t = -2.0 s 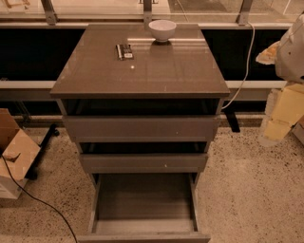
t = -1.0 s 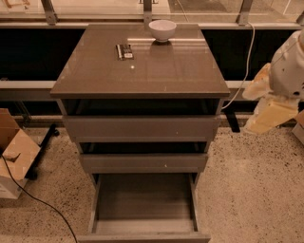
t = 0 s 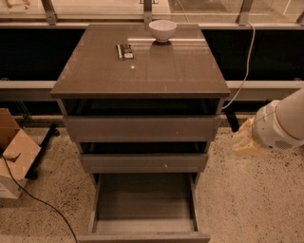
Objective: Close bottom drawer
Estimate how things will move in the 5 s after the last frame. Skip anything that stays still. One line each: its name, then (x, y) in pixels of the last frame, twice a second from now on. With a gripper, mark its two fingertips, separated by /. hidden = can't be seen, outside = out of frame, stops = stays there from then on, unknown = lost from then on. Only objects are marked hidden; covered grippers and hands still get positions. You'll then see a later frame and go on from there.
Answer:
robot gripper with yellow fingers: (233, 140)/(233, 149) (229, 140)/(229, 150) (221, 153)/(221, 162) (213, 172)/(213, 180) (210, 187)/(209, 196) (208, 195)/(207, 204) (205, 201)/(204, 209) (202, 213)/(201, 221) (200, 226)/(200, 233) (198, 236)/(197, 241) (191, 241)/(191, 241)

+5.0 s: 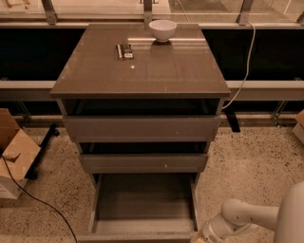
grey bottom drawer: (144, 209) (144, 208) (144, 206) (144, 205) (144, 200) (144, 194) (144, 192) (144, 188) (144, 184) (145, 179) (145, 176)
robot gripper with yellow fingers: (191, 241)/(191, 241) (187, 241)/(187, 241) (184, 241)/(184, 241) (183, 241)/(183, 241) (182, 238)/(182, 241) (180, 231)/(180, 236) (177, 225)/(177, 230) (173, 218)/(174, 223) (171, 211)/(171, 215) (171, 207)/(171, 211) (170, 199)/(171, 203)

